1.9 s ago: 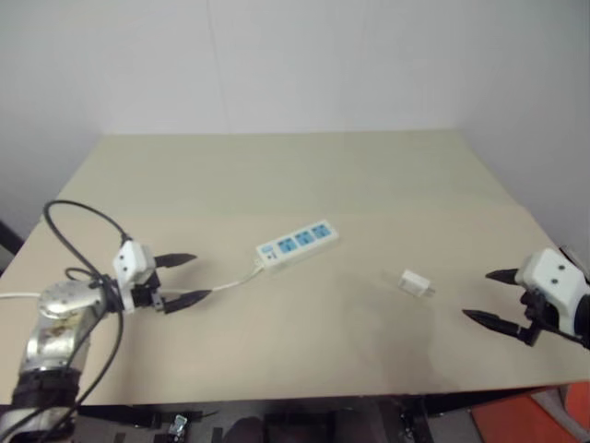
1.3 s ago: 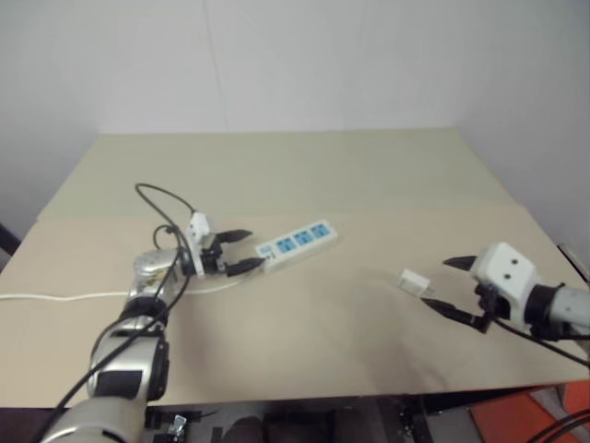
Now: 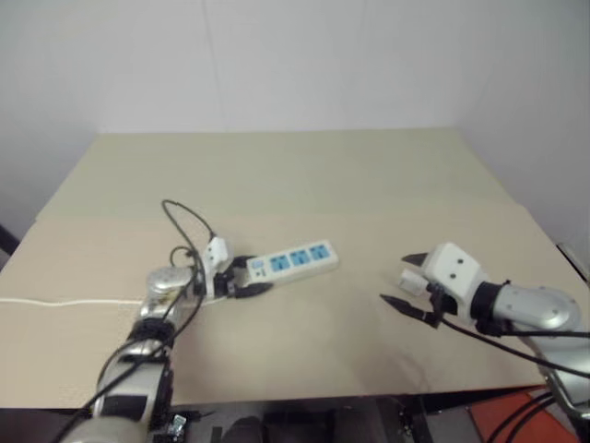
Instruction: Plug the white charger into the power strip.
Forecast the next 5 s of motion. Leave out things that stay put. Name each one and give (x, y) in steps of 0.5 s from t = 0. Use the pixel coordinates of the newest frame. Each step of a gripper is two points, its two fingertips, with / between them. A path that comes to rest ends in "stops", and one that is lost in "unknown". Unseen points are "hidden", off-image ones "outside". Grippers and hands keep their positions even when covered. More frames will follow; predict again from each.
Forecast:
white power strip with blue sockets: (293, 264) (290, 275) (290, 275) (289, 274) (292, 276) (299, 284) (301, 288) (301, 288) (302, 288) (303, 292) (306, 298)
white charger: (415, 283) (415, 283) (415, 283) (415, 283) (416, 284) (419, 285) (419, 285) (419, 286) (416, 284) (384, 267) (295, 247)
left gripper: (260, 258)/(274, 285) (264, 263)/(276, 294) (254, 268)/(263, 298) (257, 267)/(267, 295) (259, 269)/(269, 298) (264, 274)/(272, 305) (266, 277)/(273, 309) (266, 277)/(274, 309) (267, 277)/(274, 310) (268, 279)/(275, 312) (272, 282)/(276, 317)
right gripper: (401, 258)/(379, 295) (389, 258)/(370, 294) (396, 264)/(377, 300) (396, 263)/(377, 299) (396, 252)/(381, 288) (402, 247)/(391, 280) (411, 260)/(398, 292) (407, 264)/(394, 292) (405, 272)/(396, 282) (373, 255)/(364, 265) (295, 228)/(288, 242)

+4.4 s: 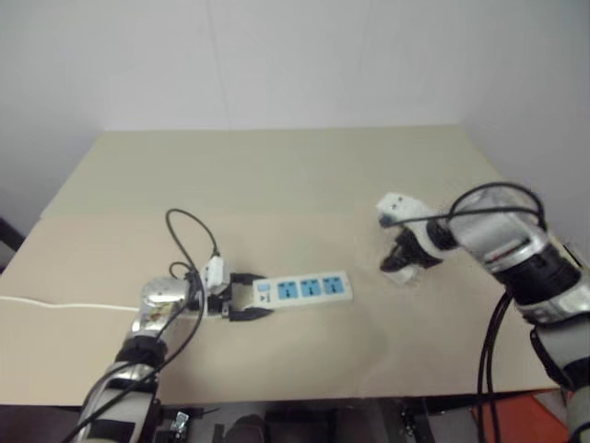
white power strip with blue sockets: (302, 291) (305, 297) (305, 299) stops
white charger: (402, 271) (313, 251) (288, 268) (287, 277) (286, 280) (285, 282) (284, 284) (282, 284) (282, 285) stops
right gripper: (389, 260)/(380, 269) (311, 233)/(303, 246) (286, 253)/(281, 268) (284, 263)/(279, 279) (283, 267)/(279, 283) (282, 269)/(278, 285) (281, 270)/(278, 287) (279, 270)/(275, 286) (279, 271)/(275, 288) (281, 270)/(276, 294) (285, 267)/(277, 304)

